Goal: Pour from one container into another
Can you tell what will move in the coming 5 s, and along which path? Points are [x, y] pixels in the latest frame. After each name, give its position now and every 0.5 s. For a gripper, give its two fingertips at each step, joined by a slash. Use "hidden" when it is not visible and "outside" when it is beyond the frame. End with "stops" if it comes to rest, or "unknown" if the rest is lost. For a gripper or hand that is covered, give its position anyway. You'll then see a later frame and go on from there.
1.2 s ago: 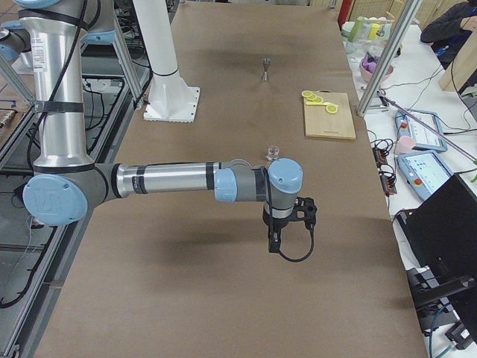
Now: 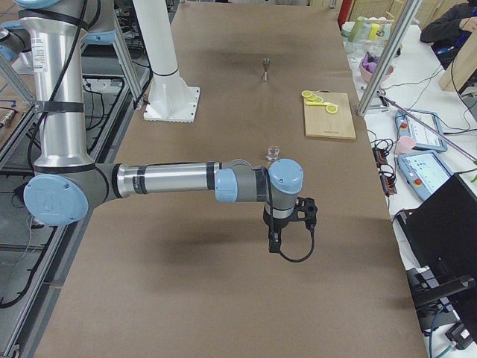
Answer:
robot's left gripper: outside/[265, 2] outside/[265, 2] outside/[265, 2] outside/[265, 2] outside/[265, 2] outside/[267, 2] [268, 7]/[266, 10] [266, 14]/[261, 16] [265, 15]/[261, 17] [259, 14]/[255, 17] [257, 14]/[254, 17]
robot's right gripper: [272, 223]/[273, 249] [272, 223]/[273, 249] [272, 223]/[273, 248] [273, 223]/[273, 248] [273, 222]/[274, 248] [273, 222]/[274, 248] [273, 221]/[274, 247] [279, 212]/[283, 237] [284, 189]/[296, 210] [287, 184]/[302, 202] [289, 173]/[306, 189]

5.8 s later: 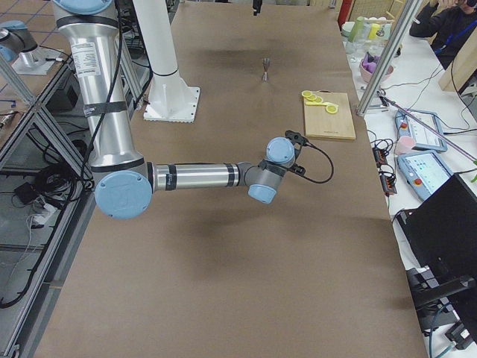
robot's left gripper: [257, 14]/[254, 17] [258, 14]/[254, 17] [258, 14]/[255, 17] [258, 14]/[254, 17] [258, 14]/[254, 17] [258, 14]/[254, 17] [258, 14]/[254, 17] [262, 13]/[258, 15] [265, 18]/[260, 21] [266, 28]/[261, 31] [263, 41]/[255, 44]
robot's right gripper: [279, 161]/[298, 172] [272, 158]/[292, 162] [271, 161]/[291, 161] [273, 158]/[293, 158] [267, 157]/[286, 157] [262, 156]/[281, 157] stops

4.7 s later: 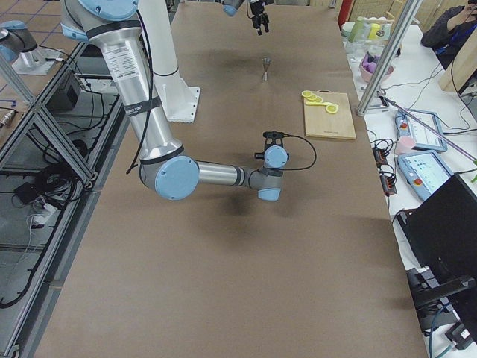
robot's left gripper: [266, 33]/[260, 36] [262, 46]/[253, 50] [263, 51]/[255, 56] [264, 54]/[257, 60] [259, 51]/[253, 59] [253, 47]/[248, 57] [251, 54]/[248, 61] [249, 58]/[249, 64] [251, 58]/[251, 64] [256, 61]/[257, 68] [259, 60]/[260, 68]
robot's right gripper: [262, 155]/[280, 156] [263, 155]/[280, 155] [264, 155]/[279, 155] [267, 155]/[277, 155] [268, 154]/[278, 154] [270, 153]/[280, 154] [274, 152]/[284, 153] [278, 150]/[288, 150] [283, 150]/[293, 150] [286, 146]/[297, 147] [287, 143]/[297, 144]

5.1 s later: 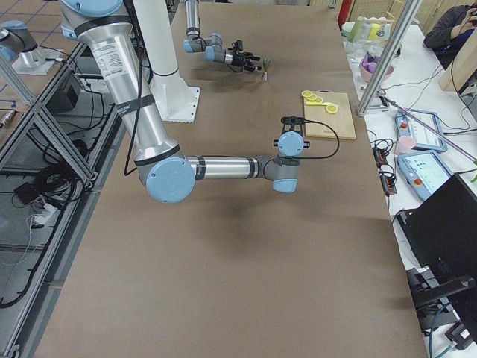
robot's left gripper: [260, 59]/[261, 68] [262, 59]/[263, 68] [262, 65]/[264, 74] [266, 64]/[268, 72] [268, 64]/[270, 71] [270, 69]/[270, 71] [270, 71]/[270, 73] [272, 70]/[272, 73] [275, 74]/[274, 77] [274, 77]/[273, 80] [274, 78]/[273, 81]
robot's right gripper: [287, 143]/[298, 144] [288, 144]/[298, 145] [286, 146]/[297, 147] [288, 145]/[299, 145] [290, 144]/[301, 144] [290, 143]/[301, 144] [292, 142]/[303, 143] [298, 132]/[309, 133] [298, 121]/[309, 122] [295, 112]/[306, 112] [291, 101]/[302, 101]

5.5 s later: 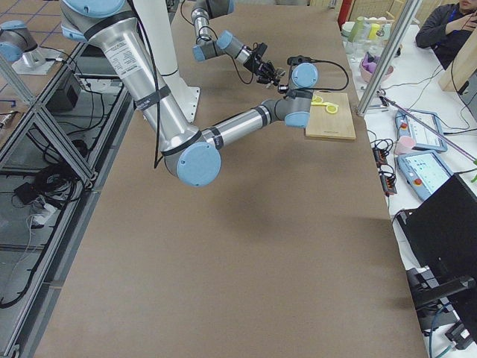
robot's right gripper: [288, 93]/[298, 93] [286, 89]/[296, 89] [284, 87]/[294, 87] [284, 87]/[294, 87] [282, 90]/[292, 90] [280, 88]/[290, 88] [277, 89]/[287, 89] [276, 90]/[286, 90] stops

